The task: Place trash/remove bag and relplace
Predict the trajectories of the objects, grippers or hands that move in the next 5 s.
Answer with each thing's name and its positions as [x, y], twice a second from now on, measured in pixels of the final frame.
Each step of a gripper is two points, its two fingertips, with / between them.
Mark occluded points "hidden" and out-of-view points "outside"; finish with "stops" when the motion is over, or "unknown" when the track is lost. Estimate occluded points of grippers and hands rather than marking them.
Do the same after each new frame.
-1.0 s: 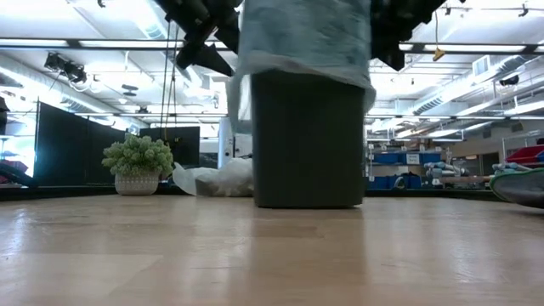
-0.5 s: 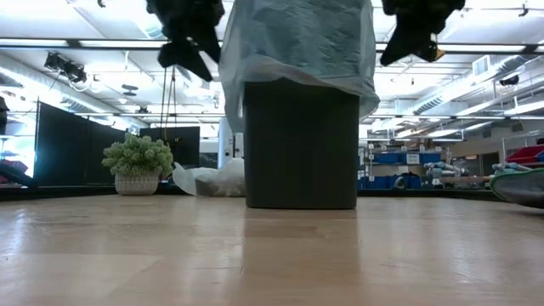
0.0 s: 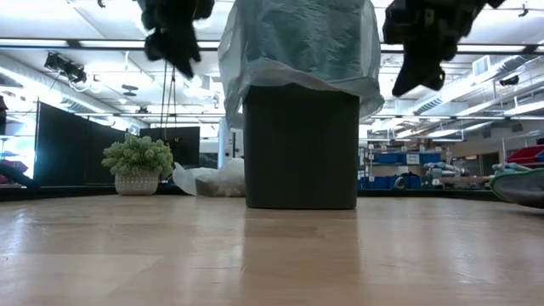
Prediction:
dark trash bin: [301, 100] [297, 100] [292, 100] stops
translucent plastic bin liner: [299, 51] [295, 53] [291, 54] [287, 60] [294, 54] [291, 55] stops
robot's left gripper: [193, 76]/[199, 61] [225, 82]/[236, 64] [218, 133]/[231, 122] [211, 145]/[224, 135] [218, 116]/[226, 103] [214, 40]/[219, 18] outside outside [147, 29]/[150, 23] [147, 33]/[144, 26] [152, 54]/[147, 43]
robot's right gripper: [391, 91]/[391, 91] [372, 83]/[372, 83] [353, 122]/[353, 122] [353, 150]/[353, 150] [391, 102]/[391, 103] [400, 41]/[400, 45] outside outside [482, 10]/[482, 10] [470, 27]/[470, 27] [447, 47]/[447, 47]

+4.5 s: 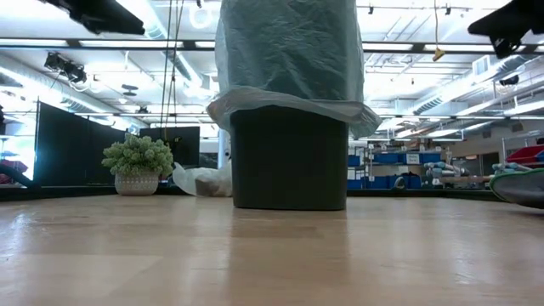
robot's left gripper: [147, 33]/[144, 26] [152, 54]/[147, 43] [154, 90]/[147, 81] [150, 96]/[144, 87] [146, 89]/[138, 77] [143, 80]/[126, 66] [142, 80]/[125, 67] [141, 71]/[123, 54] stops
robot's right gripper: [470, 27]/[470, 27] [447, 47]/[447, 47] [446, 61]/[446, 62] [437, 78]/[437, 78] [421, 100]/[421, 100] [431, 101]/[431, 101] stops

